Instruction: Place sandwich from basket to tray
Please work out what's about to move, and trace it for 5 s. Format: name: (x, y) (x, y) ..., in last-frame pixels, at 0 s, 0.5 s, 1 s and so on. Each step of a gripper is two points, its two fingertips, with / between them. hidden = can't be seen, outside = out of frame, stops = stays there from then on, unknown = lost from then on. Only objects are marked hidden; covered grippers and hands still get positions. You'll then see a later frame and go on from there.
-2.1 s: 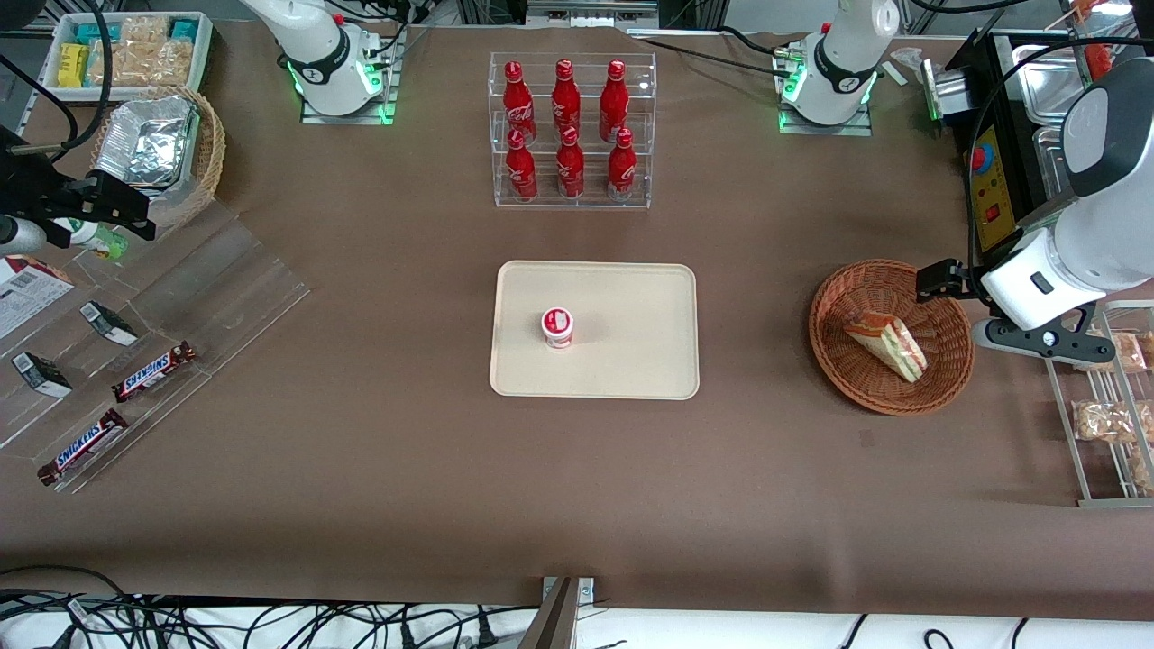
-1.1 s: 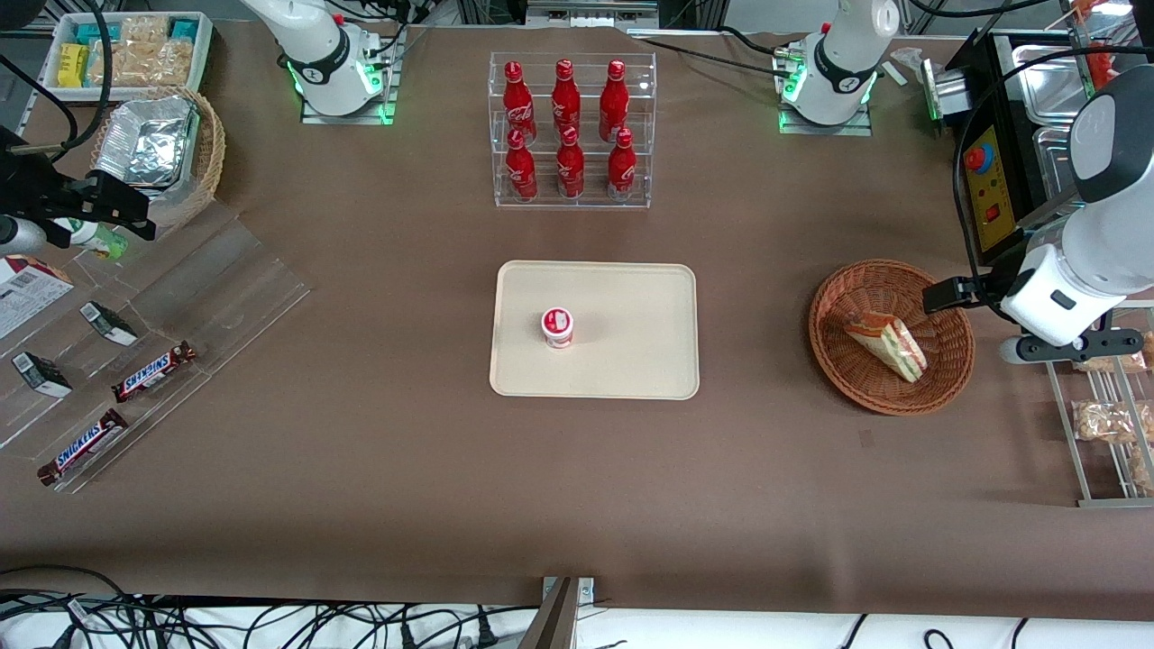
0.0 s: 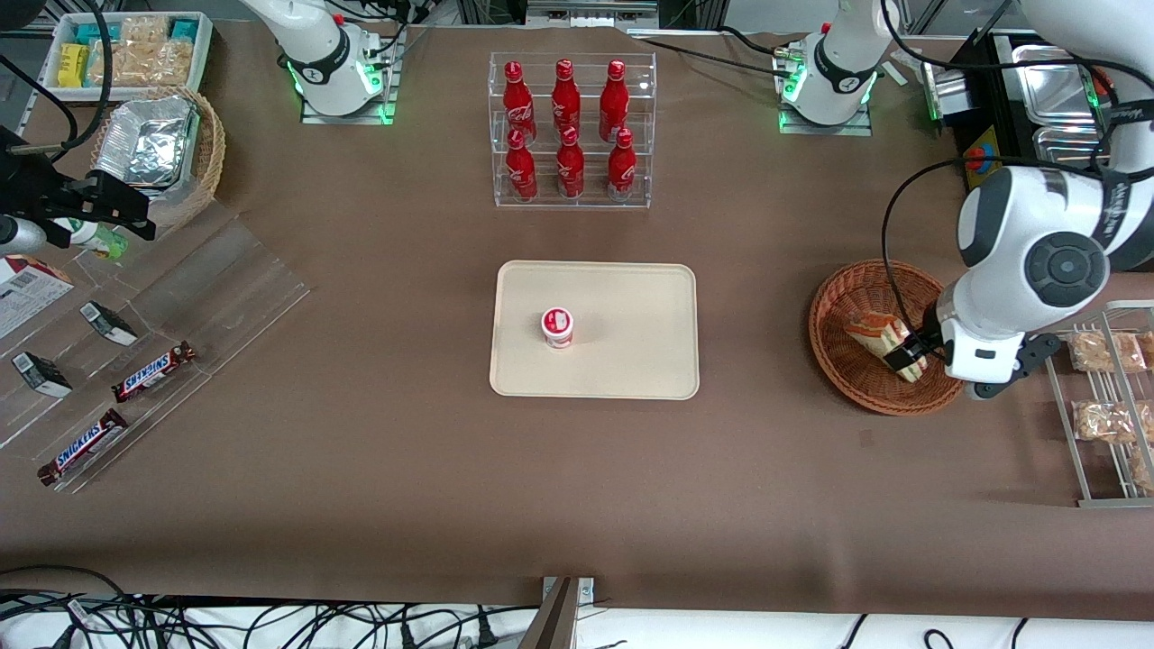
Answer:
wrapped triangular sandwich: (889, 344) (889, 344) (889, 344) (889, 344) (889, 344) (890, 344) (876, 335) (818, 310) (720, 306) (656, 323) (649, 328)
gripper: (895, 357)/(940, 324) (884, 361)/(920, 325) (874, 351)/(910, 316) (875, 353)/(908, 317) (881, 344)/(896, 327) (884, 342)/(897, 329) (889, 333)/(904, 322) (813, 298)/(832, 290) (709, 283)/(729, 280) (640, 302)/(658, 302) (641, 315)/(658, 315)

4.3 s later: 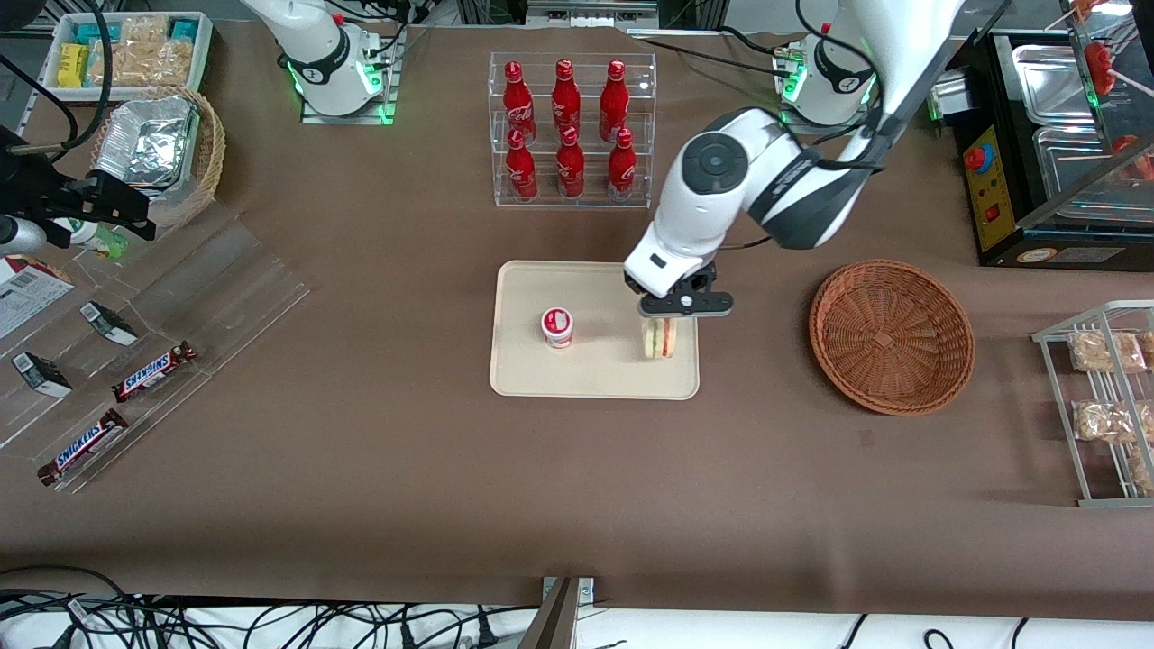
wrapped triangular sandwich: (658, 321) (651, 326) (645, 332) stops
gripper: (650, 297)/(669, 297) (641, 311)/(658, 310) (636, 320)/(654, 319) (632, 317)/(649, 316) (631, 317)/(652, 317) (620, 318)/(664, 316) (623, 320)/(674, 311) (643, 329)/(699, 315) (723, 349)/(783, 331) (791, 358)/(856, 343) (890, 369)/(956, 363)

